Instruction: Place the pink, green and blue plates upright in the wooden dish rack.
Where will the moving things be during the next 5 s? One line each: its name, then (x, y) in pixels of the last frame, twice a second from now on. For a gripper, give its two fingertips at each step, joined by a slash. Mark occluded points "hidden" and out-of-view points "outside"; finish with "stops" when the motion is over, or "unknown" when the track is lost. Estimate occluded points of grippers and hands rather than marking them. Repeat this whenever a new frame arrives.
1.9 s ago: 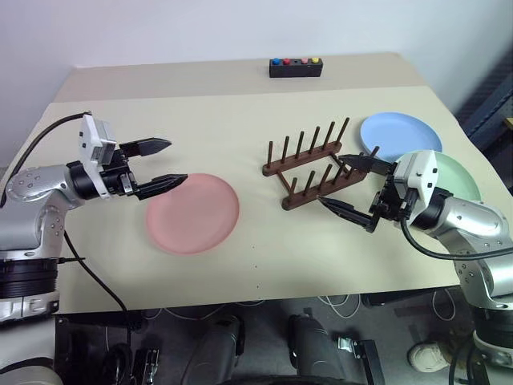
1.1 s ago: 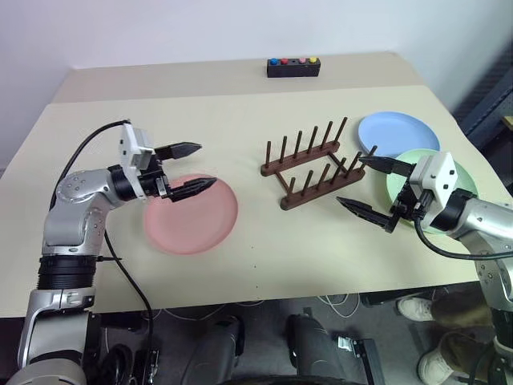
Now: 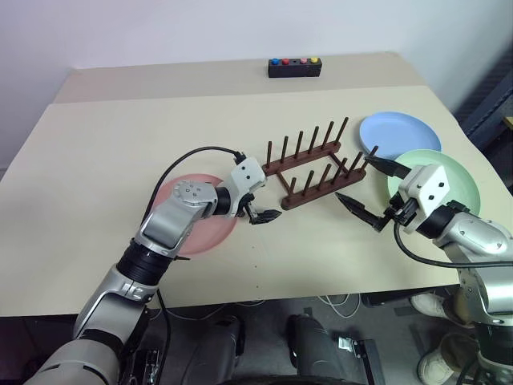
wooden dish rack: (316, 167) (316, 167) (315, 166) (311, 165) (315, 164) (327, 172) (325, 168) (323, 167) (321, 166) (318, 160) (316, 155)
left gripper: (266, 183)/(282, 213) (274, 187)/(290, 216) (281, 190)/(295, 215) (277, 193)/(286, 209) (278, 194)/(284, 204) (282, 193)/(286, 208) (281, 182)/(288, 208) (278, 176)/(282, 190) (282, 189)/(284, 193) (284, 186)/(286, 189) (286, 182)/(288, 185)
right gripper: (364, 157)/(335, 192) (365, 155)/(334, 190) (367, 156)/(336, 192) (376, 152)/(344, 187) (380, 153)/(347, 187) (379, 152)/(346, 187) (381, 152)/(347, 186) (366, 173)/(350, 190) (354, 195)/(352, 198) (350, 189)/(347, 192) (346, 183)/(343, 186)

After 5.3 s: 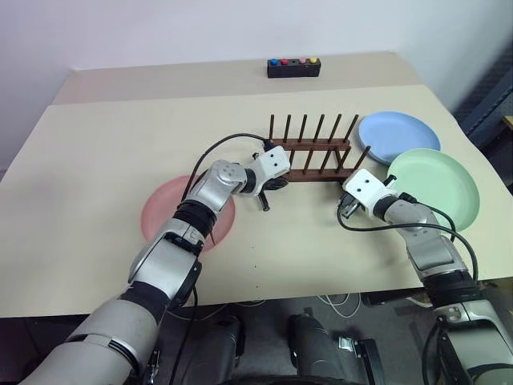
wooden dish rack: (314, 152) (311, 145) (308, 141) stops
pink plate: (188, 216) (188, 216) (188, 216) (188, 216) (188, 216) (188, 216) (188, 216) (188, 216) (189, 216) (196, 212) (218, 167)
left gripper: (287, 180)/(289, 183) (284, 172)/(285, 175) (282, 168)/(284, 172) (277, 162)/(279, 166) (261, 150)/(262, 153) (192, 128)/(206, 143) (147, 158)/(172, 164) (128, 194)/(157, 190) (141, 212)/(161, 209) (158, 210)/(163, 210) (176, 176)/(180, 175)
right gripper: (343, 180)/(340, 182) (342, 168)/(339, 170) (340, 161)/(336, 163) (335, 151)/(333, 153) (351, 151)/(349, 154) (353, 148)/(337, 178) (338, 153)/(320, 190) (327, 157)/(310, 194) (327, 158)/(309, 195) (330, 157)/(310, 194) (334, 148)/(313, 187)

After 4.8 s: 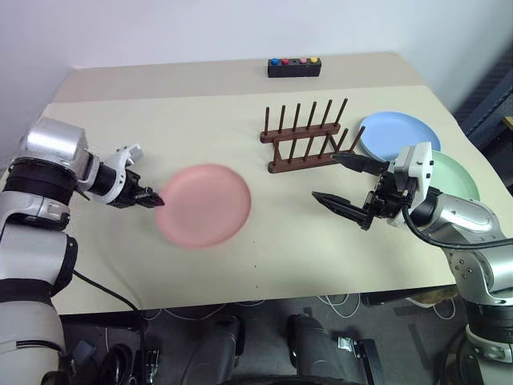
pink plate: (203, 205) (241, 109) (280, 61) (291, 60) (302, 59) (311, 58) (338, 47) (365, 37) (386, 34) (363, 55) (367, 67)
left gripper: (161, 204)/(165, 204) (199, 134)/(201, 132) (233, 101)/(235, 98) (243, 103)/(245, 100) (253, 105)/(254, 101) (261, 107)/(262, 102) (249, 114)/(256, 120) (237, 122)/(250, 139) (229, 129)/(245, 155) (234, 137)/(249, 164) (236, 138)/(250, 164)
right gripper: (331, 156)/(312, 192) (338, 137)/(315, 179) (314, 90)/(289, 148) (304, 100)/(286, 138) (294, 111)/(283, 129) (285, 120)/(281, 121) (325, 78)/(320, 80) (364, 36)/(360, 39) (400, 5)/(396, 7) (386, 28)/(382, 30) (388, 43)/(383, 45)

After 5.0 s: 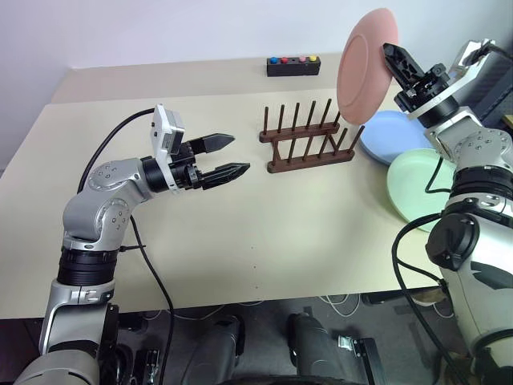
pink plate: (367, 67) (364, 81) (360, 96) (358, 107) stops
green plate: (434, 192) (434, 192) (434, 192) (434, 192) (434, 192) (434, 192) (434, 192) (434, 192) (439, 190) (482, 88) (409, 0)
left gripper: (236, 138)/(250, 164) (236, 138)/(251, 164) (236, 138)/(251, 165) (236, 140)/(251, 166) (237, 147)/(249, 177) (239, 155)/(246, 187) (245, 155)/(251, 190) (243, 156)/(251, 190) (242, 158)/(248, 191) (233, 129)/(246, 157) (223, 122)/(240, 148)
right gripper: (388, 43)/(383, 45) (384, 59)/(379, 60) (380, 66)/(375, 67) (382, 67)/(374, 67) (402, 106)/(383, 114) (422, 144)/(391, 160) (419, 188)/(387, 202) (414, 201)/(390, 221) (414, 203)/(408, 205) (454, 96)/(449, 99) (441, 0)/(436, 0)

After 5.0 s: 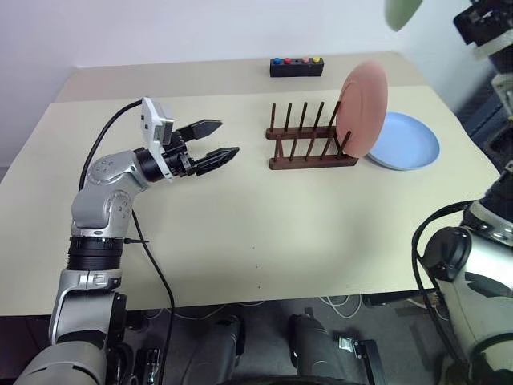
pink plate: (360, 109) (360, 109) (360, 109) (360, 109) (365, 111) (373, 114) (377, 115) stops
green plate: (409, 0) (343, 34) (335, 57) (333, 76) (327, 94) (322, 108) stops
left gripper: (223, 122)/(240, 148) (224, 129)/(240, 156) (225, 137)/(240, 164) (226, 138)/(240, 166) (227, 139)/(240, 167) (227, 140)/(242, 168) (228, 142)/(242, 169) (246, 169)/(257, 197) (286, 168)/(304, 195) (294, 171)/(316, 197) (300, 190)/(317, 217)
right gripper: (441, 0)/(436, 0) (373, 8)/(367, 10) (352, 47)/(346, 48) (347, 69)/(342, 71) (339, 89)/(334, 90) (339, 93)/(326, 94) (388, 31)/(364, 39) (469, 72)/(424, 101) (425, 145)/(397, 171) (398, 152)/(374, 169) (394, 164)/(386, 169)

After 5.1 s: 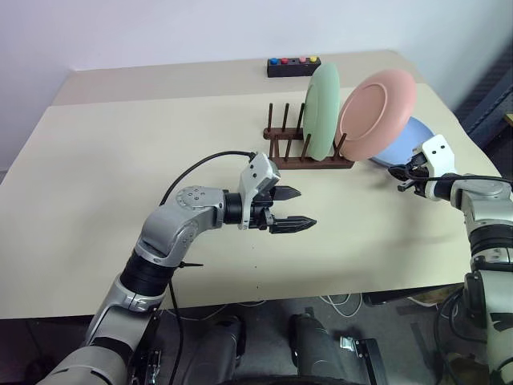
blue plate: (396, 140) (396, 140) (396, 140) (440, 147) (440, 148) (438, 148) (439, 149) (456, 152) (470, 131) (492, 46) (428, 6)
left gripper: (301, 193)/(317, 221) (316, 189)/(335, 216) (334, 186)/(357, 213) (334, 183)/(357, 209) (336, 180)/(358, 206) (336, 176)/(359, 202) (336, 176)/(359, 202) (336, 176)/(359, 201) (332, 170)/(355, 195) (303, 157)/(324, 185) (248, 152)/(264, 180)
right gripper: (393, 166)/(388, 169) (393, 160)/(381, 168) (398, 156)/(378, 171) (394, 164)/(390, 168) (400, 142)/(384, 152) (422, 156)/(399, 168) (416, 164)/(406, 170) (420, 160)/(415, 163) (441, 131)/(436, 134) (478, 49)/(472, 51) (446, 0)/(441, 0)

